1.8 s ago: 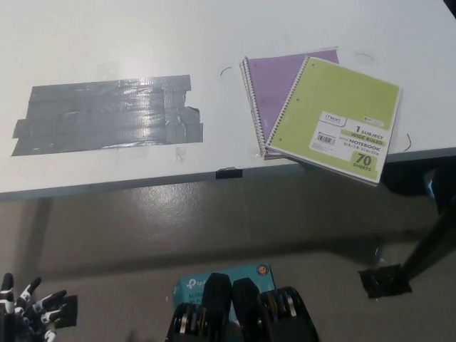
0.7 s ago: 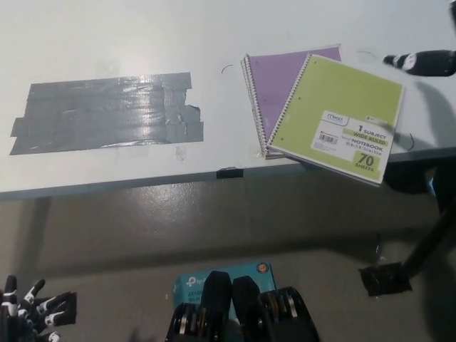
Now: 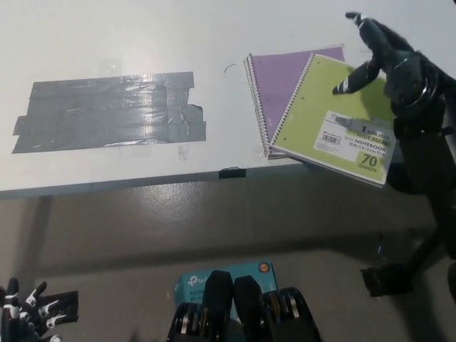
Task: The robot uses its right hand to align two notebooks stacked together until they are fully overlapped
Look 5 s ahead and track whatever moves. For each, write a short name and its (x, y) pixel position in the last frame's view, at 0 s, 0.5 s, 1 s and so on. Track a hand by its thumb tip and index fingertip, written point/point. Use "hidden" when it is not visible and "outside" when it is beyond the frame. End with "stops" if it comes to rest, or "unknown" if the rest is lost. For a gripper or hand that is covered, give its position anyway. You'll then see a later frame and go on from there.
green spiral notebook: (340, 118) (340, 118) (340, 118) (330, 116) (328, 115) (329, 115) (331, 118) (331, 117) (328, 115) (325, 111) (336, 111)
right robot hand: (333, 91)/(346, 15) (321, 113)/(336, 44) (323, 140)/(338, 79) (310, 143)/(327, 86) (305, 144)/(324, 93) (302, 143)/(320, 104) (307, 148)/(317, 114) (315, 151)/(314, 119) (322, 151)/(310, 123) (329, 148)/(311, 123) (350, 147)/(326, 123)
left robot hand: (14, 279)/(46, 283) (20, 281)/(51, 285) (30, 281)/(62, 285) (40, 281)/(71, 285) (49, 281)/(79, 285) (59, 280)/(88, 284) (61, 279)/(91, 284) (63, 279)/(93, 283) (65, 279)/(95, 283) (70, 273)/(99, 276) (78, 269)/(106, 273)

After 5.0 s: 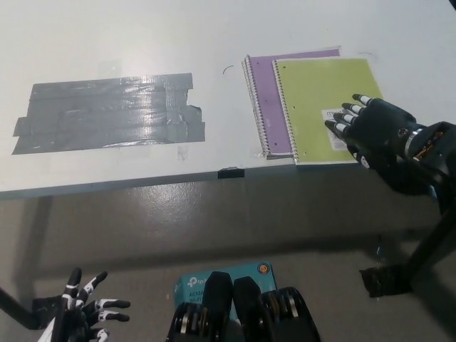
green spiral notebook: (336, 111) (328, 110) (328, 106) (328, 103) (329, 103) (331, 103) (331, 102) (332, 102) (332, 101) (331, 102) (328, 102)
right robot hand: (350, 147)/(326, 123) (343, 145)/(318, 123) (343, 135)/(315, 110) (334, 119)/(306, 84) (310, 117)/(294, 58) (314, 124)/(319, 51) (317, 131)/(329, 68) (319, 132)/(333, 89) (321, 132)/(334, 106) (321, 133)/(331, 108) (319, 133)/(327, 109)
left robot hand: (78, 269)/(106, 273) (83, 269)/(111, 273) (83, 269)/(111, 273) (83, 269)/(111, 274) (83, 272)/(111, 276) (85, 273)/(112, 277) (87, 273)/(114, 278) (89, 274)/(116, 278) (91, 273)/(118, 277) stops

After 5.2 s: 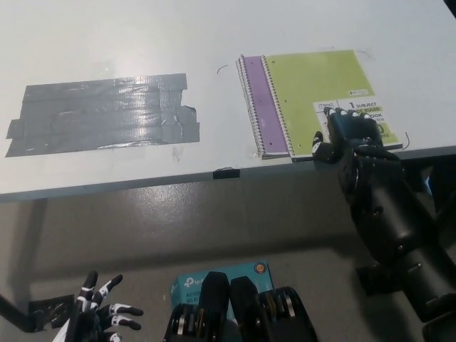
green spiral notebook: (327, 102) (323, 102) (311, 102) (305, 102) (303, 102) (304, 101) (307, 100) (310, 99) (308, 98) (307, 98) (304, 98)
right robot hand: (318, 133)/(326, 109) (314, 133)/(321, 109) (302, 134)/(309, 110) (296, 134)/(303, 110) (293, 133)/(301, 108) (292, 132)/(303, 107) (296, 132)/(306, 107) (298, 130)/(308, 106) (298, 130)/(306, 106) (297, 130)/(305, 105) (293, 130)/(303, 105)
left robot hand: (93, 272)/(121, 276) (96, 271)/(124, 275) (98, 271)/(126, 274) (98, 271)/(127, 274) (102, 271)/(130, 275) (105, 271)/(133, 276) (109, 271)/(136, 275) (112, 269)/(139, 273) stops

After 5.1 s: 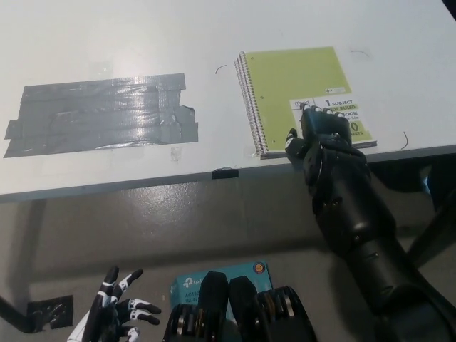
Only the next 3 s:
right robot hand: (293, 130)/(302, 105) (291, 129)/(300, 104) (289, 128)/(299, 104) (275, 131)/(289, 95) (276, 100)/(301, 45) (281, 51)/(306, 0) outside
left robot hand: (115, 268)/(142, 271) (116, 267)/(142, 271) (116, 268)/(142, 271) (116, 271)/(142, 275) (111, 285)/(137, 290) (103, 293)/(129, 298) (97, 298)/(123, 304)

